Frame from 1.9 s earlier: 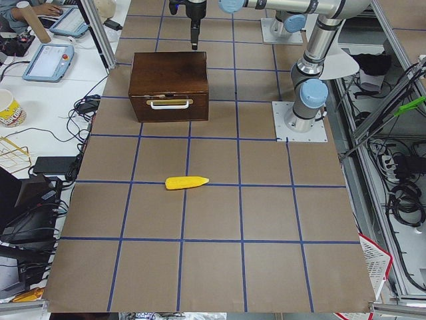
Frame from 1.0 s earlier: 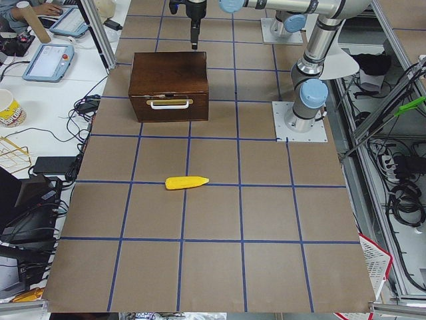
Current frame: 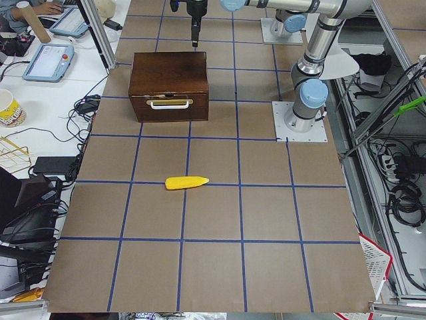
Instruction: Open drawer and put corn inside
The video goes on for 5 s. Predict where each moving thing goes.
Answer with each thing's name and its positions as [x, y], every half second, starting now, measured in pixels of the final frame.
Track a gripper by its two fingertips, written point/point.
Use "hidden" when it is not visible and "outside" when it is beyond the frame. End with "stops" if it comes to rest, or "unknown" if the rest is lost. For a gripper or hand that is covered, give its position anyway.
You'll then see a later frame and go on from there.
robot's left gripper: [195, 47]/[197, 33] [194, 49]/[196, 36] [190, 64]/[191, 50] [184, 84]/[186, 68] [175, 99]/[177, 83] [169, 111]/[172, 95] [169, 118]/[170, 102] [170, 120]/[171, 104] stops

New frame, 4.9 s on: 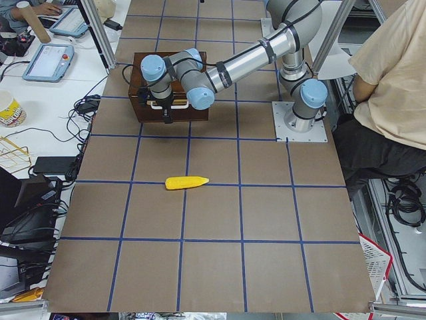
robot's left gripper: [170, 122]/[170, 105] [170, 121]/[170, 104] [169, 122]/[170, 104] [169, 122]/[170, 105] [169, 123]/[170, 105] [170, 124]/[171, 107] [170, 124]/[171, 107] [171, 125]/[172, 107] [172, 126]/[172, 109] [171, 128]/[171, 111] [171, 131]/[171, 113]

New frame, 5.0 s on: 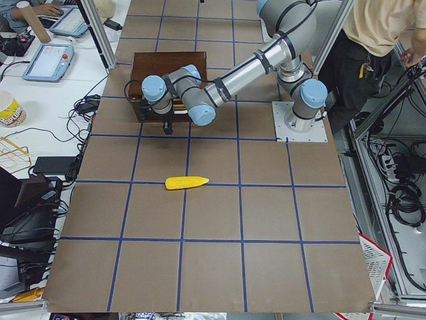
wooden drawer with white handle: [169, 101] [169, 103] [169, 104] [169, 105] [169, 107] [170, 109] [170, 109] stops
robot's left gripper: [171, 131]/[171, 114] [171, 134]/[170, 116] [171, 136]/[170, 118] [171, 137]/[170, 119] [172, 141]/[171, 123] [172, 143]/[171, 124] [172, 144]/[171, 126] stops

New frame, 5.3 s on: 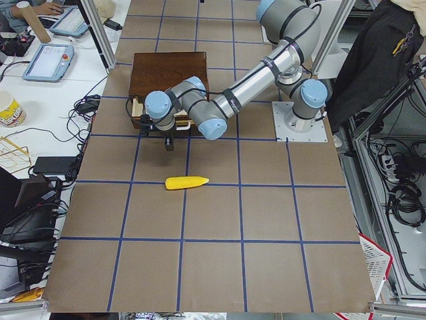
yellow corn cob: [185, 183] [185, 183] [185, 183] [185, 183] [185, 183] [185, 183] [185, 183] [185, 183] [185, 181] [185, 176] [180, 159]
robot's left gripper: [171, 147]/[170, 128] [169, 145]/[169, 126] [169, 147]/[170, 128] [173, 163]/[175, 143] [177, 178]/[177, 159] [179, 190]/[178, 172] [179, 191]/[179, 174] [179, 189]/[179, 177] [180, 186]/[180, 181] [180, 183]/[180, 178] [174, 166]/[174, 161]

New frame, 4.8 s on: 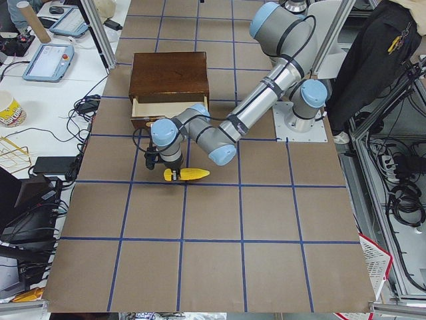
yellow corn cob: [185, 174] [177, 146] [175, 130] [173, 113] [173, 105] [173, 108] [171, 111] stops
robot's left gripper: [178, 178]/[178, 173] [168, 144]/[169, 139] [164, 107]/[165, 103] [166, 104]/[166, 100] [167, 108]/[167, 104] [167, 110]/[167, 105] [166, 109]/[167, 95] [171, 96]/[172, 80] [181, 66]/[184, 51] [194, 48]/[198, 34] [194, 46]/[196, 32]

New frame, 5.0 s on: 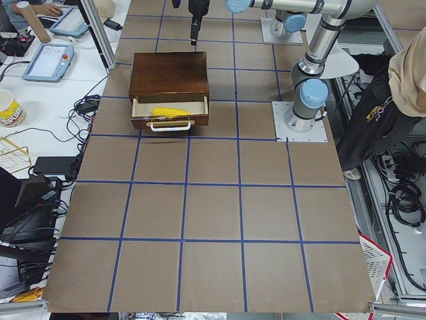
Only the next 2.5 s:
robot's left gripper: [194, 46]/[196, 32] [197, 49]/[198, 35] [197, 51]/[198, 38] [195, 49]/[196, 35] [194, 52]/[195, 39] [193, 56]/[193, 43]

